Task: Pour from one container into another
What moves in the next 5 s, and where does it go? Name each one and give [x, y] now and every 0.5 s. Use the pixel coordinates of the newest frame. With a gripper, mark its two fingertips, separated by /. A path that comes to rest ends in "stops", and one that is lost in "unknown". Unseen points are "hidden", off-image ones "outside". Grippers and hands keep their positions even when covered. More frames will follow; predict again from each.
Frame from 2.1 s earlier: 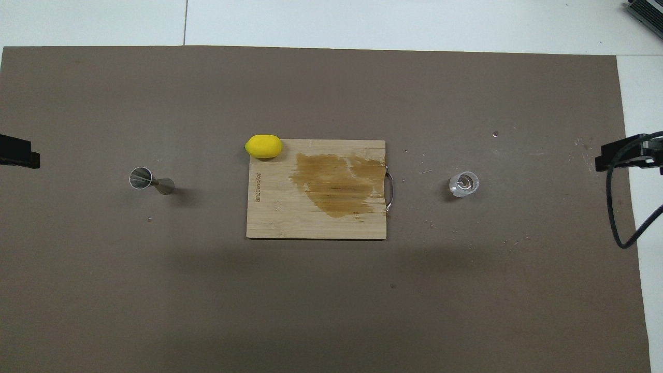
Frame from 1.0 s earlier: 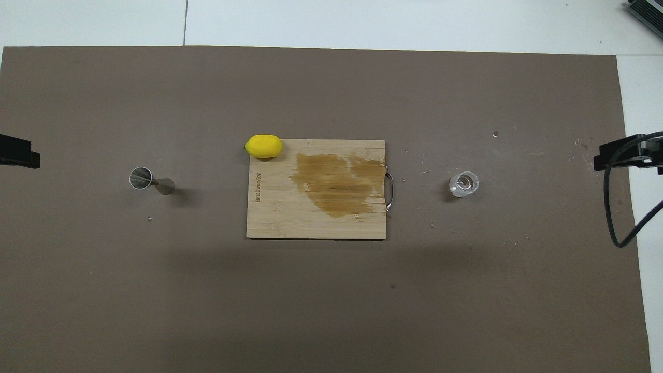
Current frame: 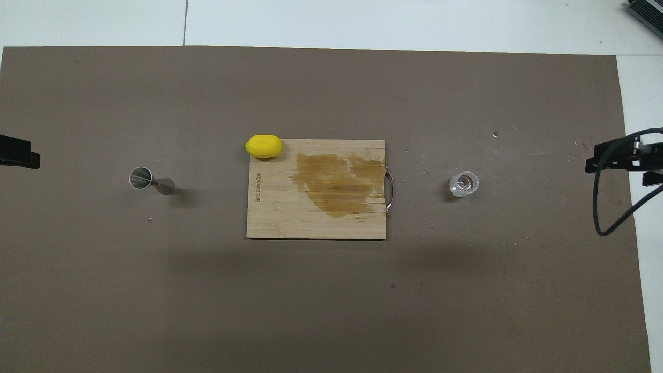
robot's left gripper: [31, 161]/outside [23, 158]/outside [51, 158]/[12, 149] [62, 166]/[42, 142] [87, 184]/[79, 150] [111, 187]/[109, 150] [128, 199]/[128, 160] [136, 212]/[137, 174] [145, 208]/[143, 169] [143, 200]/[138, 162] [149, 198]/[143, 160]
robot's right gripper: [645, 178]/[591, 166] [602, 187]/[561, 165] [567, 191]/[536, 162] [561, 191]/[542, 155] [568, 189]/[560, 149] [568, 188]/[563, 154] [536, 208]/[533, 170] [514, 205]/[517, 166] [490, 207]/[488, 171] [478, 203]/[476, 169] [468, 199]/[466, 165]

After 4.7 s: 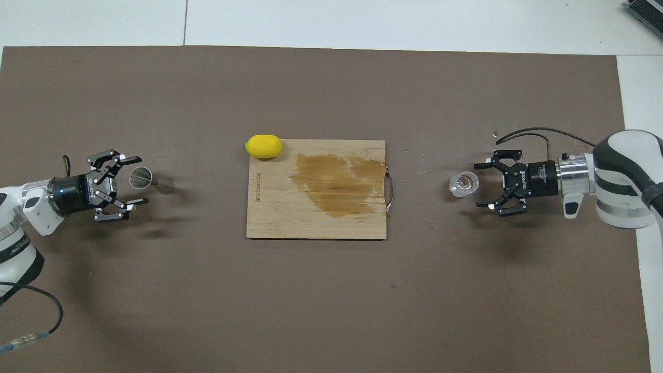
metal jigger: [150, 181] [150, 181] [150, 181] [150, 181] [150, 181] [151, 181] [155, 180] [175, 176] [208, 174] [253, 170] [293, 170]
clear shot glass: [464, 184] [464, 184] [464, 184] [464, 184] [464, 184] [464, 184] [463, 179] [469, 171] [479, 161] [481, 154] [475, 151]
robot's left gripper: [145, 198]/[139, 160] [150, 198]/[144, 160] [150, 198]/[145, 160] [150, 198]/[145, 160] [151, 194]/[146, 162] [149, 187]/[146, 166] [153, 186]/[151, 165] [175, 183]/[175, 161] [207, 182]/[208, 160] [255, 178]/[254, 155] [306, 176]/[302, 154]
robot's right gripper: [476, 202]/[474, 168] [466, 199]/[463, 165] [460, 199]/[456, 165] [461, 198]/[458, 164] [460, 196]/[458, 166] [459, 195]/[457, 167] [456, 190]/[454, 172] [461, 179]/[461, 161] [470, 172]/[470, 152] [474, 164]/[475, 143] [463, 161]/[464, 139]

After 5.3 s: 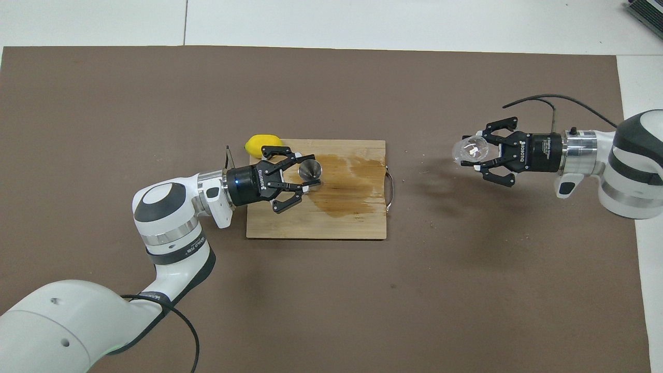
metal jigger: [311, 173] [327, 176] [333, 179] stops
clear shot glass: [470, 150] [463, 148] [452, 143] [443, 143] [428, 145] [408, 146] [388, 149] [378, 150] [362, 154] [360, 157] [350, 165]
robot's left gripper: [319, 178]/[314, 157] [337, 182]/[331, 161] [343, 183]/[335, 163] [345, 185]/[338, 165] [341, 195]/[328, 158] [326, 187]/[311, 150] [293, 186]/[279, 148] [243, 192]/[232, 152] [182, 207]/[175, 167] [118, 213]/[116, 171] [78, 207]/[78, 164]
robot's right gripper: [460, 161]/[461, 139] [452, 159]/[453, 137] [440, 156]/[441, 133] [434, 154]/[436, 131] [419, 158]/[419, 135] [399, 158]/[400, 135] [379, 161]/[380, 138] [370, 163]/[371, 140] [353, 168]/[354, 145] [355, 169]/[356, 146] [347, 178]/[346, 154]

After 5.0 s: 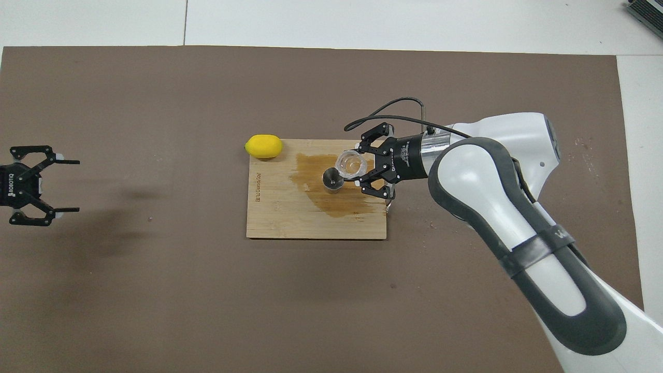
robot's left gripper: [78, 207]/[78, 164] [52, 200]/[52, 158] [36, 186]/[39, 141] [61, 176]/[63, 132] [60, 181]/[55, 139] [54, 196]/[36, 159] [50, 207]/[15, 181] [56, 208]/[14, 191] [58, 213]/[13, 202] [44, 212]/outside [37, 205]/outside

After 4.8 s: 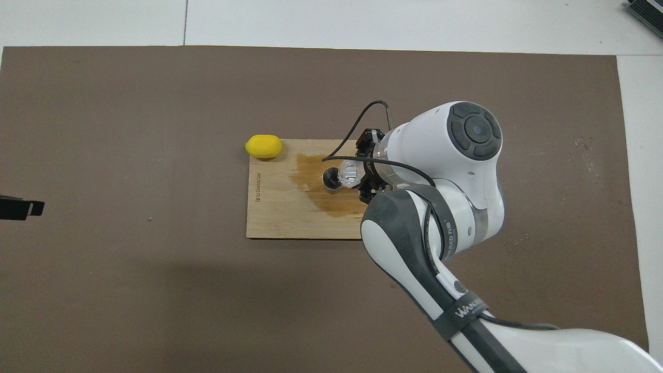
clear shot glass: [351, 173] [351, 176] [348, 176] [347, 176] [347, 176] [348, 168] [351, 147] [386, 117] [440, 119] [476, 136] [475, 150]
robot's left gripper: [37, 208]/outside [44, 195]/outside [39, 190]/outside [45, 192]/outside [58, 190]/[2, 183] [86, 180]/[34, 175] [84, 170]/[32, 165] [84, 163]/[30, 162] [89, 163]/[35, 161] [90, 160]/[36, 159] [93, 160]/[41, 160]
robot's right gripper: [357, 184]/[355, 161] [358, 185]/[356, 162] [355, 185]/[353, 162] [354, 186]/[353, 163] [354, 186]/[352, 163] [354, 177]/[353, 154] [351, 160]/[353, 136] [378, 132]/[382, 107] [431, 133]/[435, 108] [480, 153]/[484, 129] [461, 158]/[465, 137]

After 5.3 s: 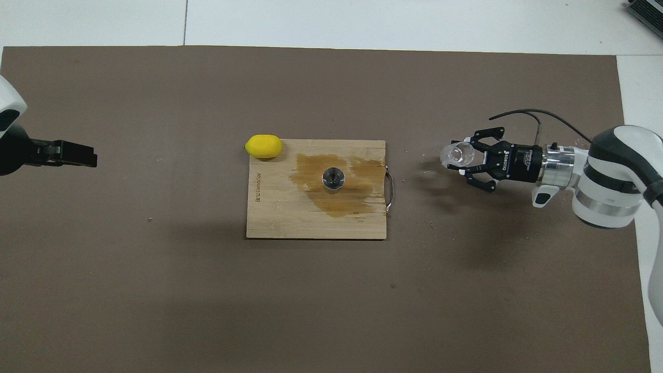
clear shot glass: [457, 155] [441, 175] [443, 178] stops
robot's right gripper: [446, 164]/[449, 144] [432, 184]/[435, 164] [435, 186]/[438, 167] [438, 187]/[440, 168] [438, 188]/[441, 169] [440, 194]/[445, 164] [449, 190]/[453, 157] [472, 200]/[471, 160] [511, 205]/[499, 165] [560, 193]/[535, 159] [614, 180]/[572, 153]

